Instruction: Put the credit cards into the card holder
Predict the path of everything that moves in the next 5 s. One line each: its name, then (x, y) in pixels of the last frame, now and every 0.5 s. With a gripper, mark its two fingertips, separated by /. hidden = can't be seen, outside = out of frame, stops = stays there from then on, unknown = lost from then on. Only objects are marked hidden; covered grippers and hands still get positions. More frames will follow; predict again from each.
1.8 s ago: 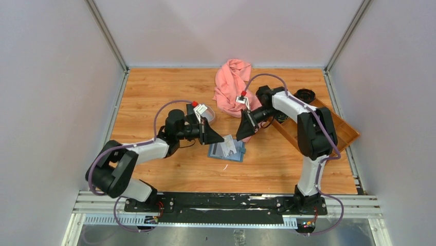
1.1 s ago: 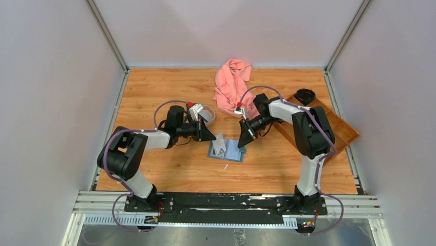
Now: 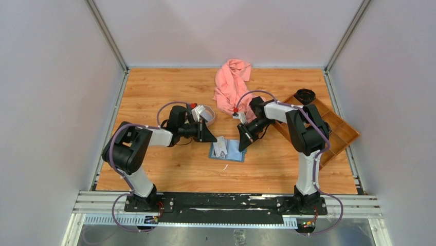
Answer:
light grey credit card: (220, 147) (222, 148) (223, 149) (224, 150) (224, 150) (225, 150) (225, 150) (226, 149) (228, 149) (234, 149) (236, 149)
robot's left gripper: (217, 140)/(217, 140) (219, 142)/(219, 142) (221, 143)/(221, 143) (222, 143)/(222, 143) (224, 144)/(224, 144) (229, 144)/(229, 144) (223, 137)/(230, 137) (221, 145)/(221, 145) (225, 148)/(226, 148) (231, 148)/(232, 148) (229, 143)/(231, 143)
robot's right gripper: (239, 150)/(239, 150) (239, 150)/(239, 150) (240, 150)/(240, 150) (240, 150)/(240, 150) (239, 151)/(239, 151) (239, 150)/(239, 150) (237, 145)/(238, 143) (239, 148)/(239, 148) (240, 150)/(240, 150) (240, 150)/(240, 150) (245, 142)/(246, 141)

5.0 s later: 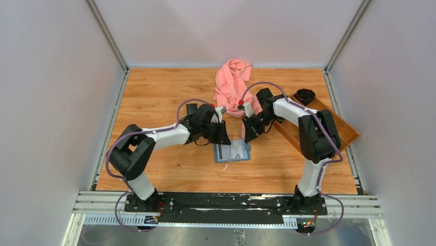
blue card holder: (232, 151) (232, 151) (232, 151) (232, 151) (232, 151) (232, 151) (231, 149) (232, 148) (232, 147) (235, 143) (238, 145)
robot's left gripper: (229, 143)/(231, 143) (224, 149)/(224, 149) (228, 148)/(228, 148) (231, 149)/(231, 149) (225, 143)/(227, 143) (189, 129)/(206, 136) (192, 150)/(205, 151) (195, 153)/(208, 152) (197, 155)/(209, 154) (202, 155)/(215, 153) (211, 148)/(224, 147)
robot's right gripper: (245, 142)/(246, 141) (243, 147)/(244, 146) (243, 147)/(244, 146) (243, 147)/(244, 146) (245, 141)/(246, 137) (247, 154)/(246, 146) (246, 152)/(244, 146) (246, 151)/(245, 143) (246, 147)/(246, 147) (247, 144)/(247, 144) (250, 151)/(250, 151)

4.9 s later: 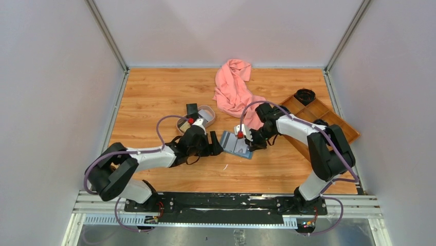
blue card holder: (237, 145) (242, 147) (243, 148) (241, 152) (239, 154) stops
robot's left gripper: (209, 150)/(222, 149) (222, 145)/(231, 144) (227, 148)/(231, 148) (231, 153)/(232, 153) (224, 158)/(224, 158) (221, 160)/(221, 160) (233, 155)/(233, 155) (244, 155)/(244, 155) (244, 157)/(244, 157) (245, 152)/(250, 152) (221, 150)/(228, 152)
robot's right gripper: (250, 150)/(250, 150) (252, 153)/(252, 153) (254, 153)/(254, 153) (254, 153)/(254, 153) (251, 153)/(251, 153) (245, 149)/(245, 149) (240, 151)/(239, 151) (241, 150)/(241, 149) (246, 148)/(246, 147) (245, 149)/(245, 147) (248, 145)/(248, 140)

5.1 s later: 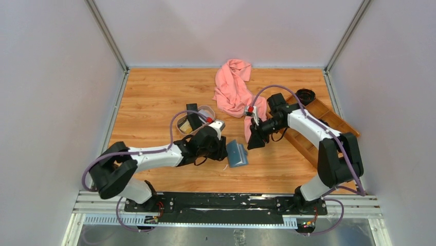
blue card holder: (237, 154) (238, 155) (242, 157) (252, 164) (250, 165) stops
robot's left gripper: (221, 151)/(227, 153) (229, 144)/(237, 151) (233, 150)/(235, 151) (242, 162)/(244, 162) (235, 159)/(239, 160) (229, 144)/(235, 150) (234, 128)/(241, 143) (241, 140)/(244, 156) (251, 151)/(251, 161) (251, 156)/(251, 162) (252, 158)/(252, 159)
robot's right gripper: (247, 148)/(248, 144) (247, 150)/(248, 147) (247, 148)/(249, 145) (259, 161)/(258, 157) (265, 168)/(265, 168) (264, 160)/(263, 157) (259, 168)/(258, 165) stops

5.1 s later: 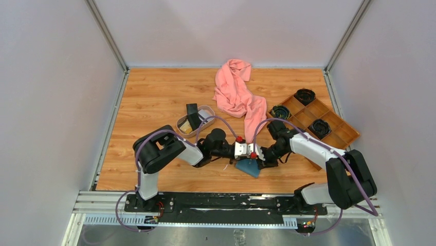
robot's left gripper: (253, 158)/(253, 158) (246, 155)/(246, 155) (240, 155)/(240, 155) (239, 155)/(241, 156) (238, 154)/(241, 158) (241, 153)/(244, 155) stops
robot's right gripper: (259, 169)/(258, 167) (258, 163)/(257, 161) (251, 156)/(251, 151) (250, 161)/(250, 161) stops

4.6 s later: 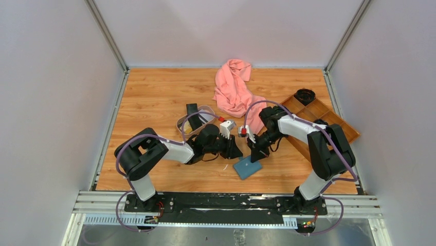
robot's left gripper: (241, 153)/(243, 154) (242, 154)/(243, 154) (242, 154)/(243, 155) (242, 154)/(243, 155) (242, 154)/(243, 155) (241, 154)/(243, 154) (242, 154)/(242, 154) (243, 157)/(243, 157) (245, 161)/(245, 161) stops

